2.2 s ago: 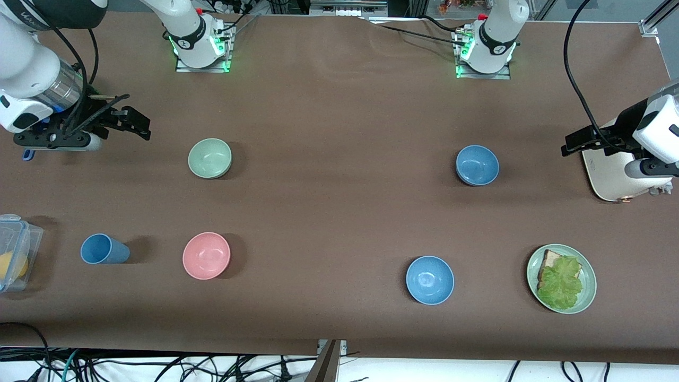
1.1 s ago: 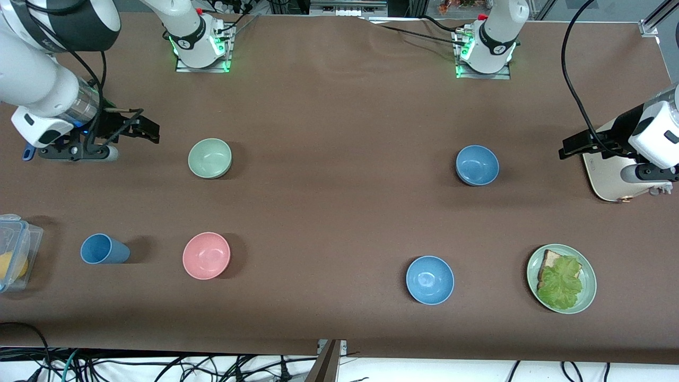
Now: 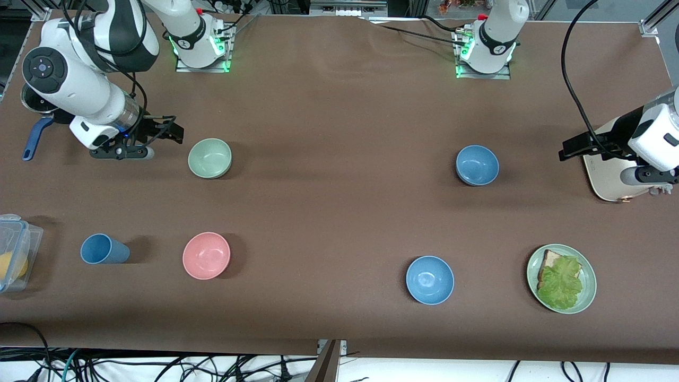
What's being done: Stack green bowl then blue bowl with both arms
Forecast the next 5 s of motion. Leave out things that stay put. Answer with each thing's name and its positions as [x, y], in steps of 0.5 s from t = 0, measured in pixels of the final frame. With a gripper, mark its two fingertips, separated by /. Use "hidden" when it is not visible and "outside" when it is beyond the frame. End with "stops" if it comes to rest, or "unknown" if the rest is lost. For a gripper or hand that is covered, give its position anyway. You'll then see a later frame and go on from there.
green bowl: [210, 158] [210, 158] [210, 158] [213, 163] [236, 173] [281, 184] [324, 192] stops
robot's left gripper: [562, 156]/[600, 155] [562, 156]/[600, 155] [562, 157]/[600, 156] [560, 158]/[599, 157] [560, 158]/[599, 157] [560, 158]/[599, 157] [557, 163]/[595, 161] [532, 177]/[565, 175] [512, 183]/[542, 182] [493, 179]/[520, 179] [485, 171]/[509, 173]
robot's right gripper: [147, 141]/[179, 141] [156, 141]/[187, 141] [175, 160]/[202, 159] [191, 166]/[197, 166] [196, 173]/[197, 173] [273, 177]/[275, 177] [307, 186]/[308, 187] [275, 186]/[295, 192] [165, 178]/[201, 183] [95, 155]/[131, 160] [81, 142]/[118, 148]

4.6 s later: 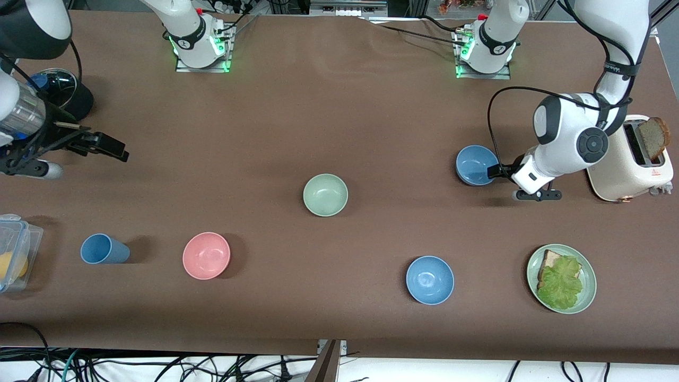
blue bowl: [477, 166] [477, 166] [477, 167] [474, 173] [443, 180] [384, 180] [338, 179] [329, 188] [326, 193] stops
robot's left gripper: [489, 176]/[516, 176] [485, 170]/[508, 173] [489, 172]/[500, 173] [493, 175]/[495, 175] [470, 187]/[471, 187] [398, 183]/[400, 184] [359, 182]/[361, 182] [347, 184]/[349, 184] [335, 188]/[352, 189] [373, 195]/[406, 193] [498, 180]/[533, 180]
robot's right gripper: [89, 152]/[125, 158] [83, 142]/[119, 147] [87, 142]/[124, 147] [88, 142]/[127, 146] [56, 134]/[93, 142] [60, 136]/[99, 141] [65, 138]/[104, 142] [64, 139]/[104, 143] [71, 140]/[110, 143] stops

